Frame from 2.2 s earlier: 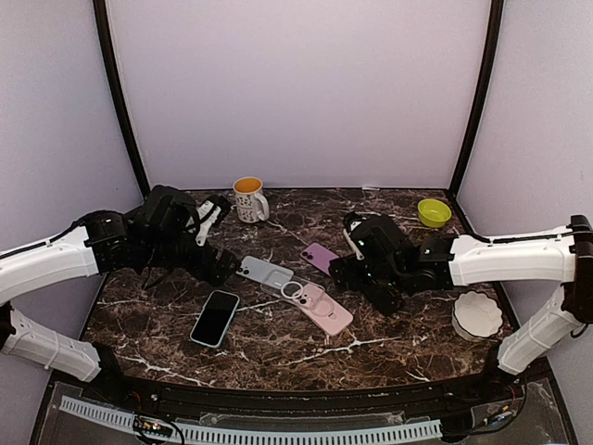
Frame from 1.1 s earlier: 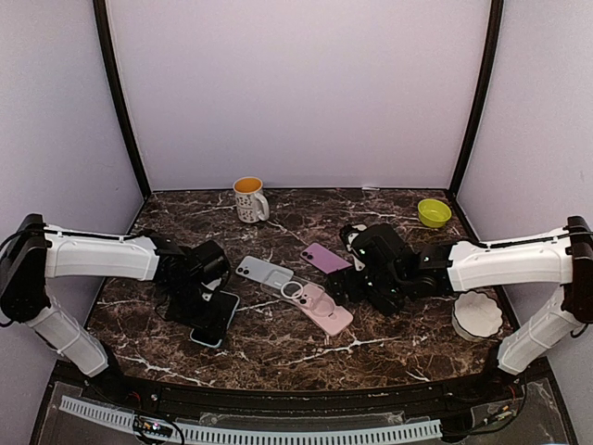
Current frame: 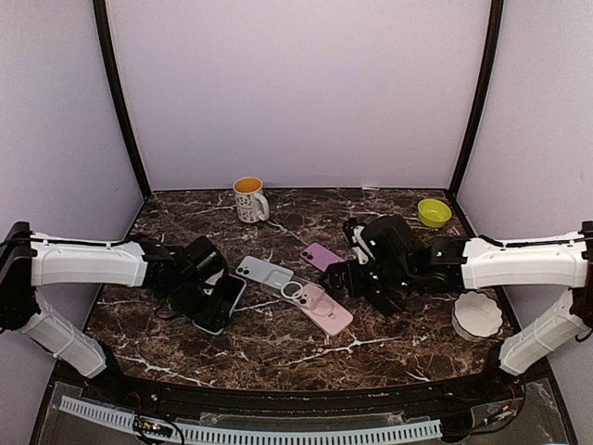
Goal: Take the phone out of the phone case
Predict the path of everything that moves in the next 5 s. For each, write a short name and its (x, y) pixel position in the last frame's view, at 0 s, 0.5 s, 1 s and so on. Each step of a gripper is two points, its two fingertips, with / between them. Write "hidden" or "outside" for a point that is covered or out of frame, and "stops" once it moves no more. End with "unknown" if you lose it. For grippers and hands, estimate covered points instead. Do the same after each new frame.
purple phone with black screen: (220, 304) (249, 248) (263, 242) (266, 247) (296, 255) (326, 250) (324, 269) (312, 296) (304, 326) (298, 347) (293, 353)
light blue phone case: (220, 304) (250, 248) (264, 242) (267, 247) (297, 255) (326, 250) (323, 267) (310, 291) (303, 321) (297, 345) (292, 352)
robot's left gripper: (199, 312)/(226, 323) (224, 259)/(248, 278) (242, 251)/(262, 276) (241, 254)/(261, 280) (238, 237)/(259, 276) (253, 264)/(254, 311) (269, 298)/(263, 328) (274, 311)/(269, 329) (273, 332)/(268, 345) (267, 359)/(260, 370) (261, 360)/(257, 366)
robot's right gripper: (322, 280)/(357, 272) (296, 242)/(323, 248) (275, 234)/(298, 245) (281, 237)/(283, 238) (315, 238)/(318, 238) (352, 245)/(354, 242) (345, 297)/(344, 291) (330, 296)/(328, 290) (327, 314)/(325, 308) (315, 346)/(312, 341) (308, 354)/(305, 349)

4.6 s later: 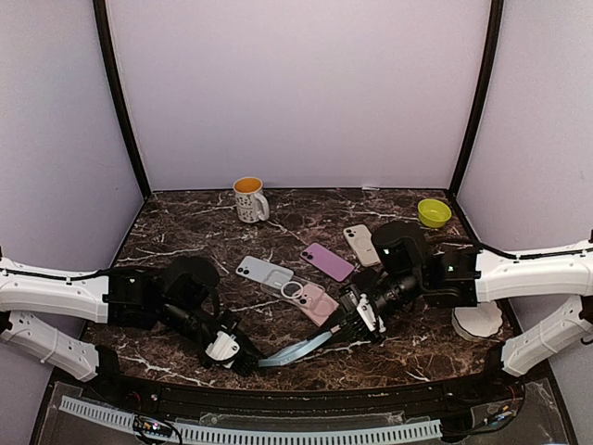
purple phone with black screen: (296, 351) (292, 353) (295, 326) (294, 303) (307, 287) (325, 263) (322, 258) (312, 263) (307, 269) (301, 274) (293, 277)
light blue phone case: (296, 350) (291, 353) (291, 323) (290, 300) (304, 283) (324, 258) (323, 252) (315, 256) (310, 262) (305, 267) (296, 270)
robot's left gripper: (265, 359)/(260, 368) (261, 357)/(257, 362) (263, 314)/(262, 319) (256, 278)/(257, 283) (249, 251)/(254, 277) (236, 241)/(243, 262) (244, 261)/(246, 282) (241, 264)/(242, 286) (241, 275)/(239, 294) (244, 281)/(242, 299) (247, 279)/(243, 304)
robot's right gripper: (313, 347)/(310, 342) (307, 352)/(304, 347) (306, 326)/(304, 321) (302, 304)/(301, 298) (320, 287)/(320, 281) (337, 263)/(338, 257) (342, 256)/(343, 250) (343, 268)/(343, 261) (340, 273)/(340, 266) (335, 280)/(335, 273) (328, 284)/(327, 277)

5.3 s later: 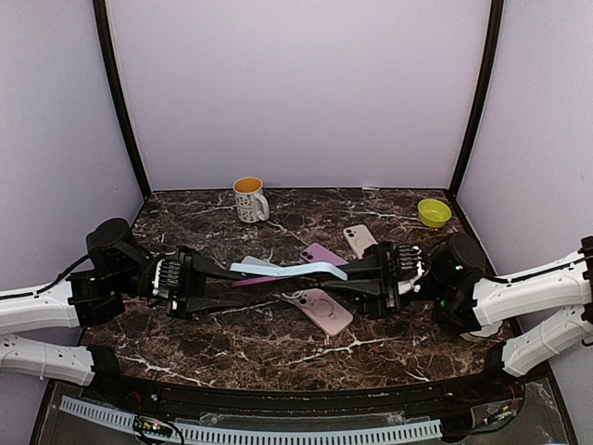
purple phone with black screen: (285, 278) (274, 275) (272, 273) (275, 289) (279, 311) (283, 329) stops
light blue phone case: (288, 271) (276, 268) (272, 266) (275, 283) (279, 307) (284, 326) (284, 328) (285, 331) (285, 329) (287, 330) (297, 322)
robot's left gripper: (246, 277)/(244, 300) (243, 275)/(243, 279) (244, 272)/(245, 277) (249, 284)/(249, 288) (255, 307)/(255, 311) (259, 326)/(259, 329) stops
robot's right gripper: (320, 285)/(320, 278) (306, 281)/(306, 272) (327, 277)/(343, 228) (337, 284)/(354, 237) (283, 269)/(302, 234) (269, 301)/(284, 274) (260, 326)/(272, 299) (256, 334)/(263, 308) (256, 336)/(263, 310) (257, 333)/(263, 311) (266, 320)/(276, 298)

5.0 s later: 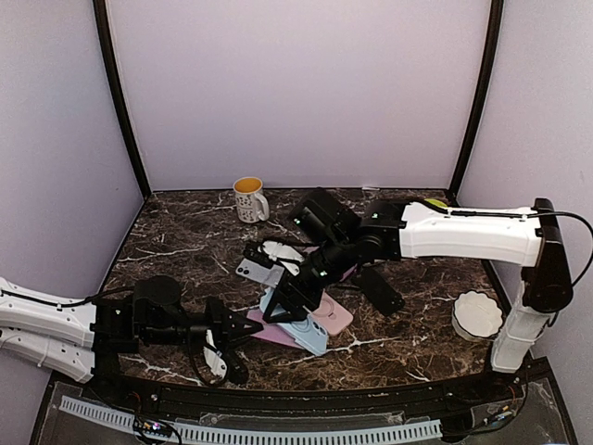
purple phone with black screen: (283, 332) (280, 325) (285, 320) (290, 315) (295, 311) (279, 307) (264, 306) (251, 315) (255, 317) (257, 322) (257, 329)
light blue phone case: (294, 322) (347, 330) (359, 335) (370, 340) (381, 345) stops
robot's left gripper: (261, 326)/(260, 328) (258, 323)/(258, 325) (259, 325)/(258, 328) (258, 323)/(257, 326) (266, 306)/(266, 310) (259, 308)/(260, 311) (242, 304)/(244, 305) (233, 318)/(235, 317) (238, 321)/(241, 319) (232, 327)/(246, 319) (210, 300)/(236, 297)
robot's right gripper: (268, 318)/(278, 296) (317, 318)/(334, 302) (355, 327)/(375, 313) (356, 329)/(388, 308) (358, 277)/(393, 263) (372, 260)/(408, 252) (369, 257)/(405, 251) (367, 252)/(403, 248) (367, 258)/(403, 253) (367, 258)/(402, 253) (377, 246)/(413, 242)

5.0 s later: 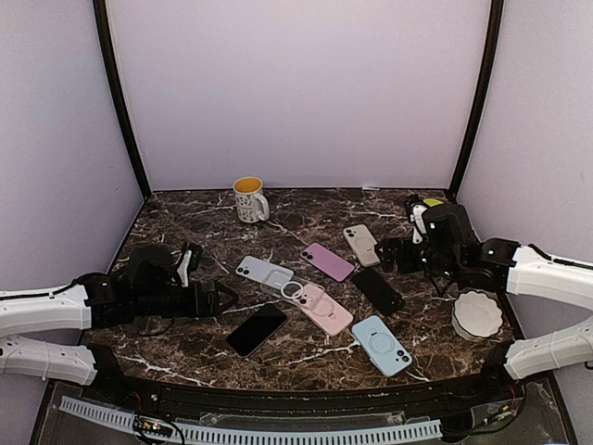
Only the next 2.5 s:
robot's left gripper: (210, 300)/(236, 297) (174, 227)/(209, 243) (142, 234)/(174, 241) (141, 244)/(171, 249) (140, 238)/(170, 242) unknown
robot's right gripper: (377, 246)/(413, 242) (423, 215)/(457, 218) (449, 222)/(483, 228) (452, 240)/(485, 242) (449, 233)/(479, 236) unknown

